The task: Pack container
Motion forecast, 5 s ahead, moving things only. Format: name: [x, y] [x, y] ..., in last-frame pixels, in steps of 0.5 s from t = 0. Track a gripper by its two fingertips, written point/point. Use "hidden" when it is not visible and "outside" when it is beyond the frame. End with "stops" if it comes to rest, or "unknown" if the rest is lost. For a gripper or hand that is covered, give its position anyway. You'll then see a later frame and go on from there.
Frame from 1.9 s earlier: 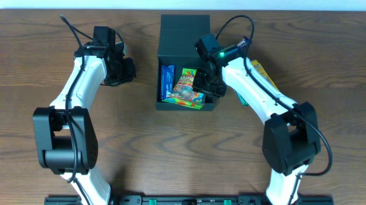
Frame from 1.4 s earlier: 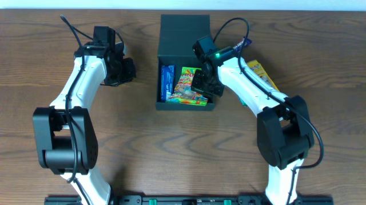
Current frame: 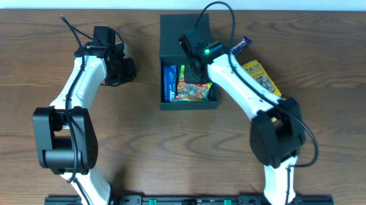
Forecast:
left gripper: [134, 74]/[120, 83] [134, 74]/[120, 83] [134, 74]/[120, 83] [134, 74]/[120, 83] [134, 75]/[120, 83] [134, 75]/[120, 83] [135, 76]/[121, 83] [141, 75]/[127, 80] [145, 75]/[133, 79] [149, 76]/[139, 79] [153, 76]/[143, 79]
right gripper: [190, 80]/[196, 81] [191, 81]/[196, 82] [192, 81]/[198, 83] [193, 83]/[199, 84] [192, 96]/[199, 95] [196, 94]/[202, 94] [220, 65]/[227, 65] [271, 64]/[281, 65] [273, 68]/[284, 67] [253, 73]/[269, 70] [248, 80]/[269, 74]

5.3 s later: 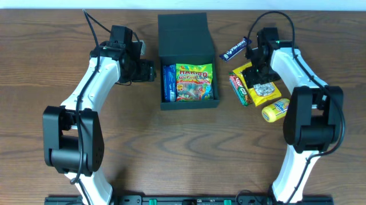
yellow candy bag: [257, 83] [260, 80] [236, 70] [215, 66] [201, 75] [199, 81] [199, 81] [195, 80] stops
right gripper: [248, 84]/[269, 78] [252, 79]/[260, 77] [229, 67]/[237, 65] [209, 62]/[216, 61] [194, 71]/[201, 71] [190, 67]/[206, 67] [195, 72]/[204, 71] [194, 83]/[201, 82] [194, 81]/[201, 80] [191, 78]/[199, 77] [189, 74]/[197, 73]

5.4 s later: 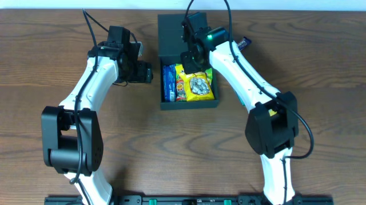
yellow Mentos bottle: [277, 110] [277, 110] [277, 110] [277, 110] [277, 110] [277, 110] [277, 110] [277, 110] [278, 110] [278, 110] [281, 88]
right gripper: [188, 71]/[195, 69] [189, 75]/[196, 74] [190, 80]/[197, 78] [193, 60]/[200, 59] [233, 51]/[240, 51] [291, 74]/[298, 81] [289, 83]/[302, 97] [278, 91]/[299, 115] [277, 97]/[291, 116] [276, 101]/[287, 116] [280, 79]/[290, 93]

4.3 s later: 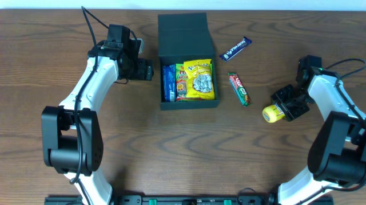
yellow Mentos bottle: [278, 110] [280, 97] [249, 61] [210, 58] [180, 80] [178, 80] [178, 80] [178, 80] [179, 79] stops
left gripper: [151, 75]/[141, 77] [151, 75]/[141, 77] [141, 73]/[131, 76] [132, 71]/[122, 74] [128, 71]/[118, 74] stops
right gripper: [276, 101]/[287, 116] [278, 88]/[289, 103] [247, 56]/[258, 66] [205, 56]/[218, 60] [173, 80]/[189, 80] [178, 75]/[194, 73] [180, 80]/[187, 79] [177, 88]/[183, 86] [187, 77]/[196, 78] [205, 53]/[217, 59] [222, 30]/[238, 40]

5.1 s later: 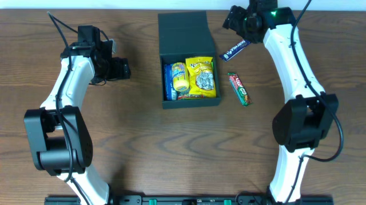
right gripper: [226, 25]/[242, 36] [223, 26]/[250, 51] [222, 35]/[245, 56] [221, 40]/[241, 59] [223, 48]/[241, 63] [225, 53]/[244, 65] [227, 53]/[250, 62] [228, 52]/[250, 55] [230, 53]/[245, 54] [230, 52]/[242, 52] [229, 50]/[241, 49]

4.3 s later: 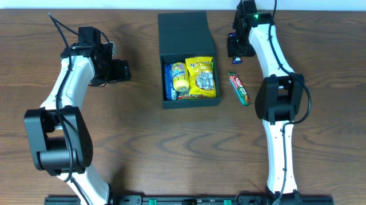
dark blue chocolate bar: [235, 48] [235, 45] [234, 42] [222, 46] [193, 59] [177, 70] [168, 80] stops
red and green KitKat bar: [240, 89] [240, 89] [240, 89] [240, 89] hidden hidden [240, 89] hidden hidden [240, 89] [236, 81]
right gripper: [230, 53]/[242, 53] [229, 51]/[241, 50] [229, 48]/[240, 48] [218, 53]/[228, 52] [190, 68]/[200, 66] [172, 78]/[183, 76] [162, 83]/[174, 83] [171, 78]/[186, 78] [200, 75]/[214, 75] [226, 77]/[241, 76] [229, 71]/[242, 70]

